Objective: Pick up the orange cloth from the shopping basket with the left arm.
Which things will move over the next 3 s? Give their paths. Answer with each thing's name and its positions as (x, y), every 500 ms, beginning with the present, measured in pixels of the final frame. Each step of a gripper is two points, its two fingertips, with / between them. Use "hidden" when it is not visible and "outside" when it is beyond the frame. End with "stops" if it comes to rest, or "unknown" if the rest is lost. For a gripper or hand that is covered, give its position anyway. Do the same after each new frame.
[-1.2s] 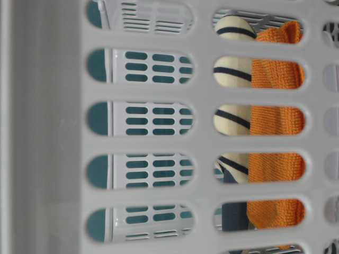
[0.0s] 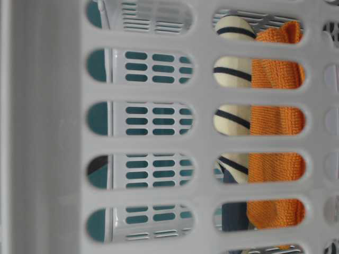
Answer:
orange cloth: (279, 132) (279, 132) (279, 133) (279, 133) (230, 131) (154, 130) hidden
black robot gripper: (114, 142)/(120, 149) (188, 123)/(193, 132) (263, 116)/(264, 130) (305, 120)/(302, 134) (246, 112)/(248, 121) (163, 112)/(165, 121) outside

